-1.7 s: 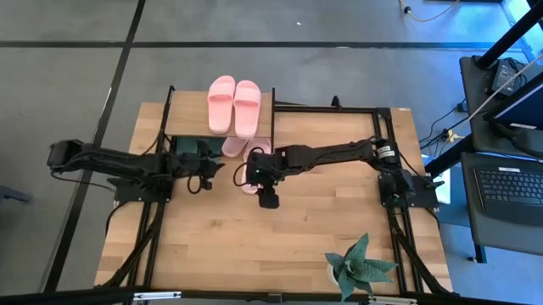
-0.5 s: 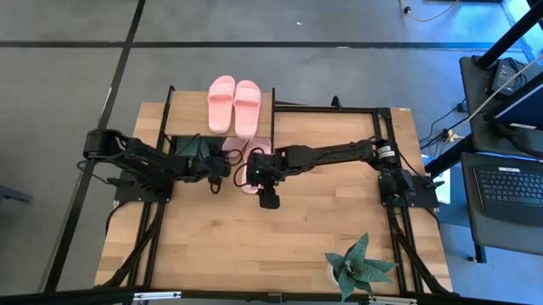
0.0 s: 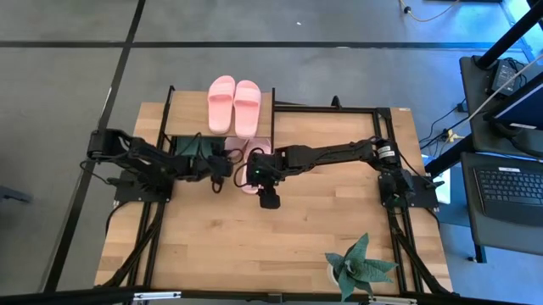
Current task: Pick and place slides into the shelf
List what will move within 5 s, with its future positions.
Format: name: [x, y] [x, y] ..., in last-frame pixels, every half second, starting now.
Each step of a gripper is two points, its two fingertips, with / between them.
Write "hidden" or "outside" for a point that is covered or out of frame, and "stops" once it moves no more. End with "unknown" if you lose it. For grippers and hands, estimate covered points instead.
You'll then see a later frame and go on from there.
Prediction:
pink slide: [242, 135] [242, 135] [241, 136] [239, 139] [235, 145] stops
robot's left gripper: [230, 153]/[230, 160] [230, 153]/[230, 159] [231, 156]/[230, 158] [231, 157]/[231, 157] [233, 161]/[233, 161] [231, 164]/[231, 164] [233, 167]/[233, 167] [233, 166]/[234, 170] [233, 167]/[235, 176] [233, 174]/[233, 183] [227, 170]/[226, 181]
robot's right gripper: [257, 194]/[256, 184] [257, 194]/[256, 184] [257, 195]/[256, 184] [257, 195]/[256, 184] [258, 200]/[257, 189] [258, 203]/[258, 193] [258, 204]/[258, 193] [259, 207]/[258, 196] [259, 207]/[258, 196] [259, 207]/[258, 196] [252, 212]/[251, 201]

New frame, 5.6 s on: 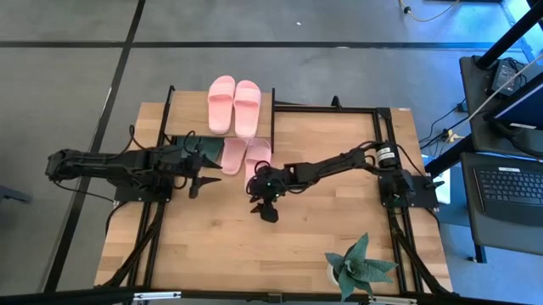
pink slide: [257, 164] [257, 161] [257, 158] [260, 145] stops
robot's left gripper: [222, 169]/[221, 179] [222, 169]/[221, 179] [222, 169]/[221, 179] [222, 169]/[221, 179] [222, 168]/[221, 178] [218, 163]/[217, 174] [211, 151]/[211, 161] [212, 146]/[214, 156] [210, 139]/[213, 147] [206, 133]/[210, 140] [207, 134]/[211, 141]
robot's right gripper: [251, 213]/[250, 203] [254, 208]/[254, 198] [252, 201]/[253, 192] [253, 186]/[255, 177] [254, 179]/[256, 170] [261, 183]/[260, 172] [302, 162]/[303, 151] [331, 153]/[332, 142] [345, 157]/[346, 147] [345, 159]/[347, 148] [349, 153]/[351, 143]

